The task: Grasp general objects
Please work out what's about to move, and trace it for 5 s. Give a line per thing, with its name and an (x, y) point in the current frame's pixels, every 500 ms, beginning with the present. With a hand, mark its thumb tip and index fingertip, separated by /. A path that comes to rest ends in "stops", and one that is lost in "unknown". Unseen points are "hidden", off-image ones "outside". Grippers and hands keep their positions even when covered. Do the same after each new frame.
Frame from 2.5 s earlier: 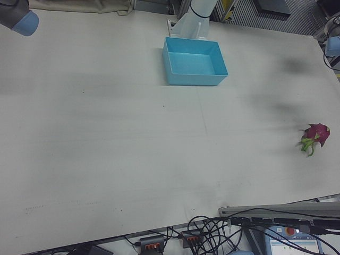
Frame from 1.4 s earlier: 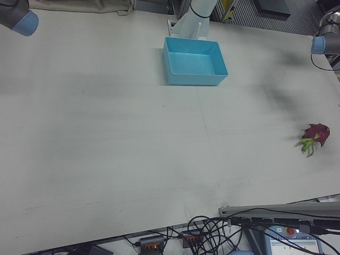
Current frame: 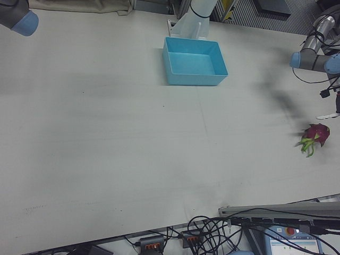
pink dragon fruit: (316, 137) (316, 137) (316, 137) (315, 137) (315, 137) (314, 137) (313, 135) (311, 132) (310, 129) (310, 125) (311, 122)
white five-fingered robot hand: (317, 118)/(339, 146) (307, 119)/(338, 147) (305, 120)/(336, 148) (302, 121)/(334, 149) (299, 121)/(332, 149) (296, 121)/(331, 148) (297, 123)/(328, 145) (299, 126)/(323, 142) (301, 129)/(319, 138) (306, 128)/(317, 135) (310, 126)/(316, 132)

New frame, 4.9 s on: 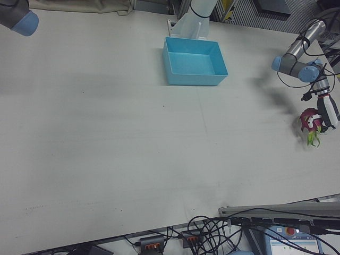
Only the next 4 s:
pink dragon fruit: (311, 123) (309, 121) (308, 118) (294, 107) (262, 84) (237, 63) (222, 44) (209, 30) (199, 22)
white five-fingered robot hand: (311, 126)/(316, 132) (309, 125)/(314, 132) (315, 112)/(307, 133) (307, 92)/(288, 123) (280, 64)/(252, 99) (258, 41)/(225, 76) (242, 22)/(210, 54) (229, 9)/(198, 38) (219, 2)/(188, 28)

